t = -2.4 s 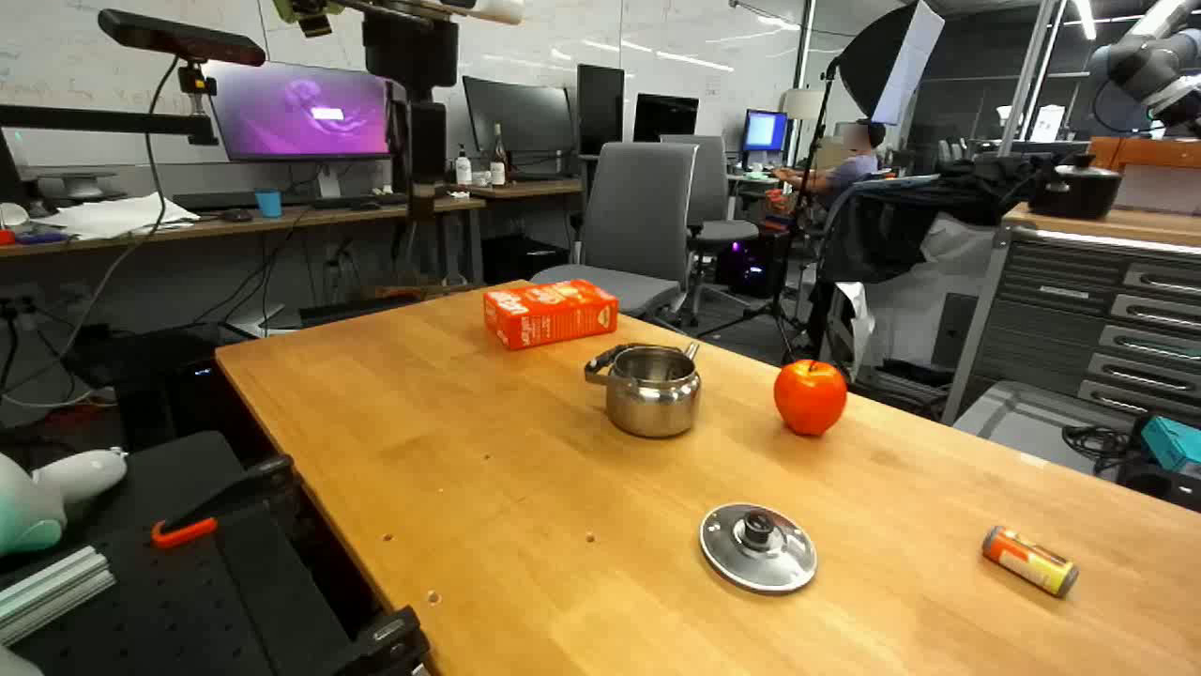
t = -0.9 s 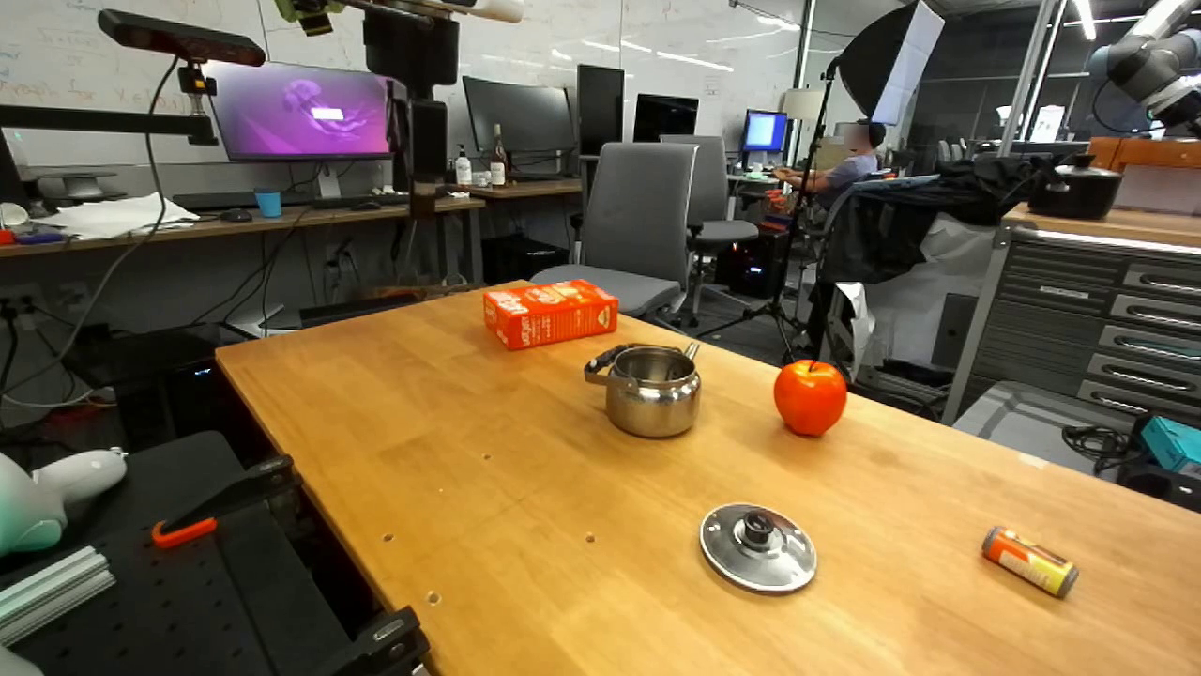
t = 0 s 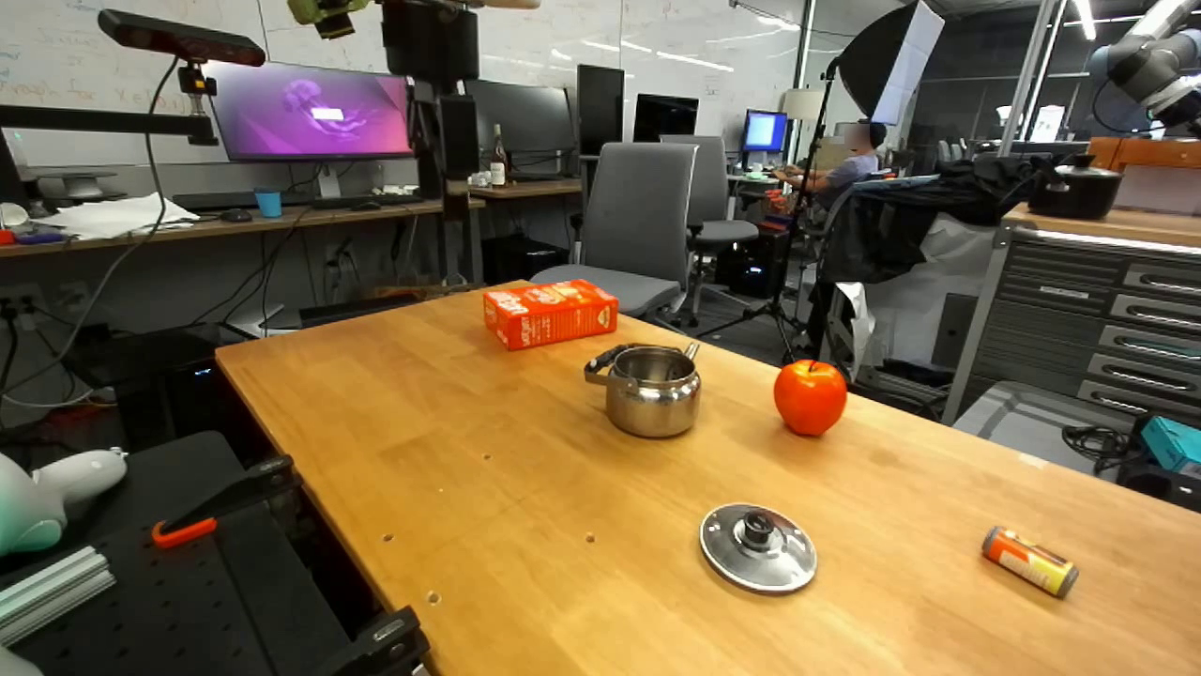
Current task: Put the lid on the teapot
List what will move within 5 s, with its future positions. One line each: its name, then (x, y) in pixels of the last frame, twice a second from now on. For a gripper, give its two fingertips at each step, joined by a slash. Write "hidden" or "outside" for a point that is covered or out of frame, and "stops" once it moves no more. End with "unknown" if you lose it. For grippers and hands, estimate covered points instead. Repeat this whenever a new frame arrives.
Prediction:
gripper: (457, 219)/(432, 199) (520, 209)/(489, 193) (577, 209)/(549, 184) (628, 230)/(602, 196) (691, 263)/(669, 217) (767, 313)/(749, 256) (787, 396)/(772, 333) (768, 441)/(755, 376) (779, 448)/(766, 382) (775, 474)/(762, 407) (772, 509)/(760, 440)

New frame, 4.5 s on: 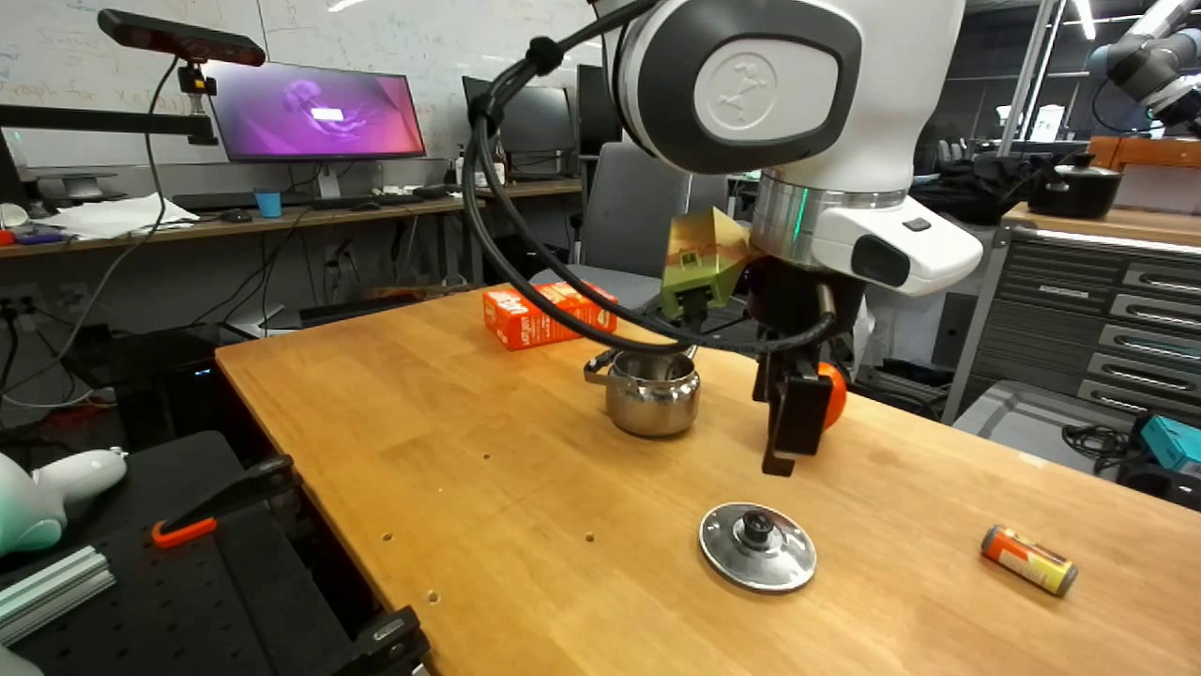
round metal lid with black knob: (758, 546) (758, 546) (758, 546) (758, 546) (757, 543) (756, 540) (758, 538) (748, 515) (718, 444) (699, 365) (679, 303)
gripper: (775, 472)/(762, 405) (772, 507)/(760, 438) (773, 526)/(761, 455) (764, 545)/(754, 473) (760, 556)/(752, 483) (754, 553)/(750, 511) (756, 540)/(754, 517) (749, 519)/(746, 498) (715, 444)/(711, 427) (710, 356)/(705, 341) (676, 301)/(670, 288)

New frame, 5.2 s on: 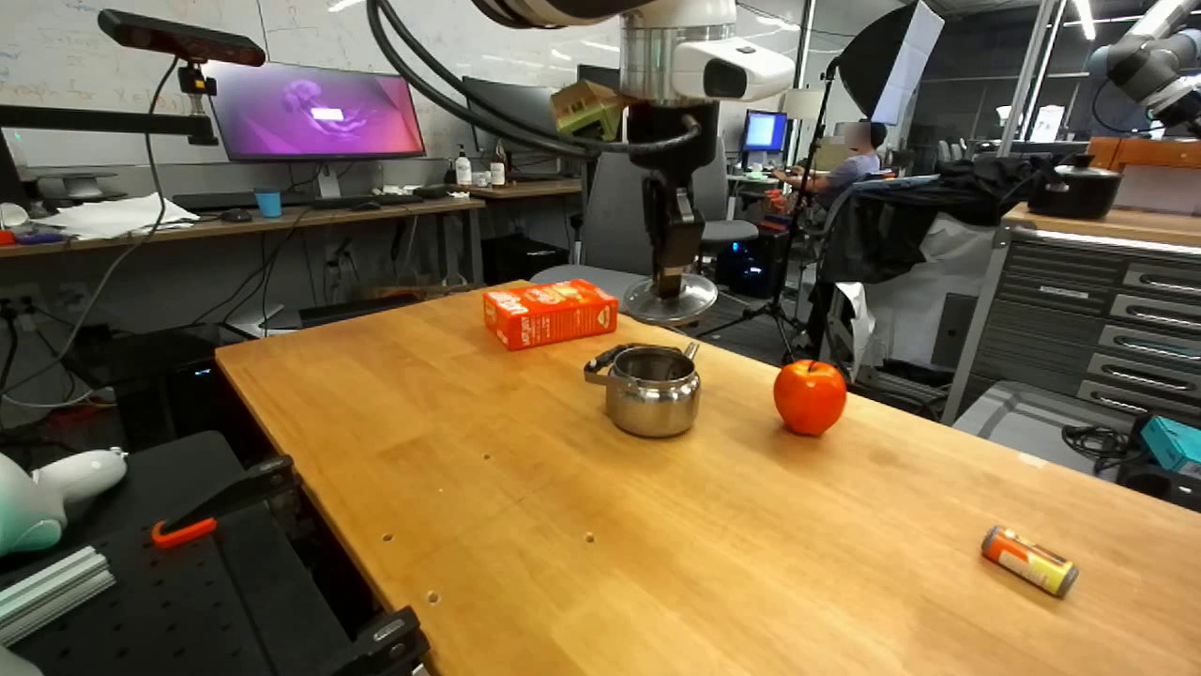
round metal lid with black knob: (670, 297) (669, 275) (661, 295) (672, 313) (666, 329) (653, 342) (654, 348) (656, 353) stops
gripper: (669, 294)/(663, 282) (670, 270)/(664, 260) (661, 290)/(656, 281) (679, 307)/(673, 298) (667, 338)/(661, 328) (653, 338)/(647, 329) (661, 341)/(655, 332) (662, 347)/(656, 338) (659, 355)/(653, 346) stops

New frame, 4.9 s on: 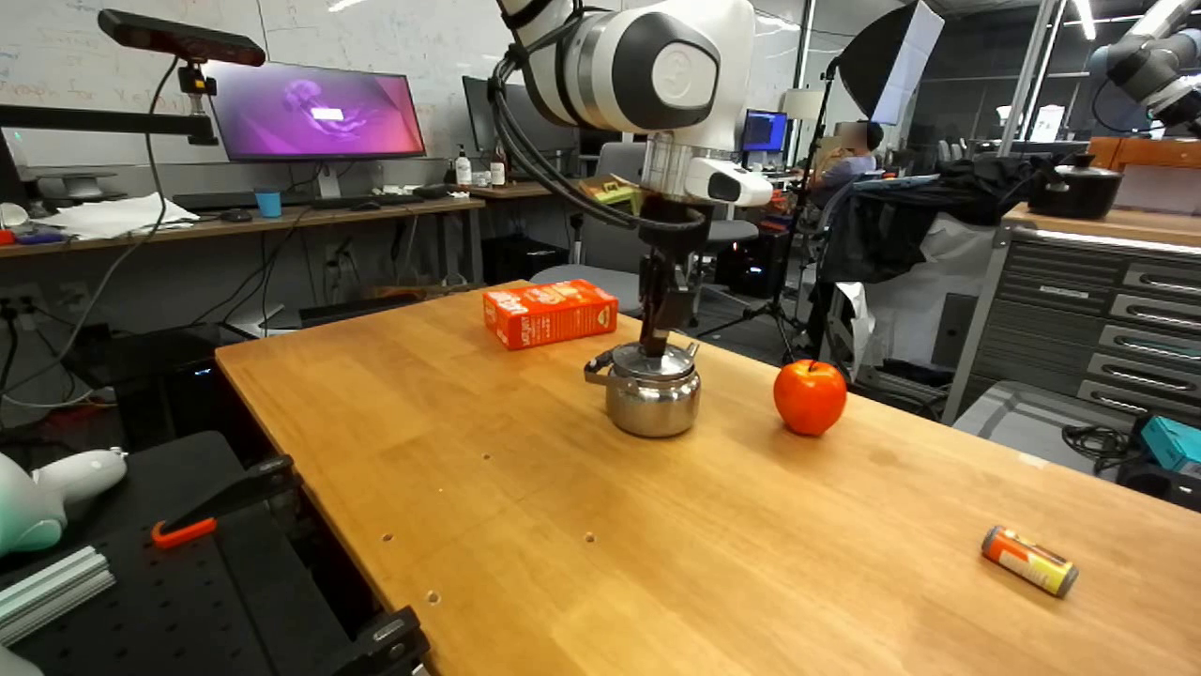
gripper: (655, 355)/(649, 346) (656, 355)/(650, 345) (657, 354)/(652, 345) (659, 355)/(653, 345) (659, 355)/(653, 345) (656, 356)/(650, 347) (653, 360)/(647, 350) (660, 360)/(645, 338) (669, 336)/(646, 308) (647, 316)/(618, 286) (617, 327)/(580, 295)

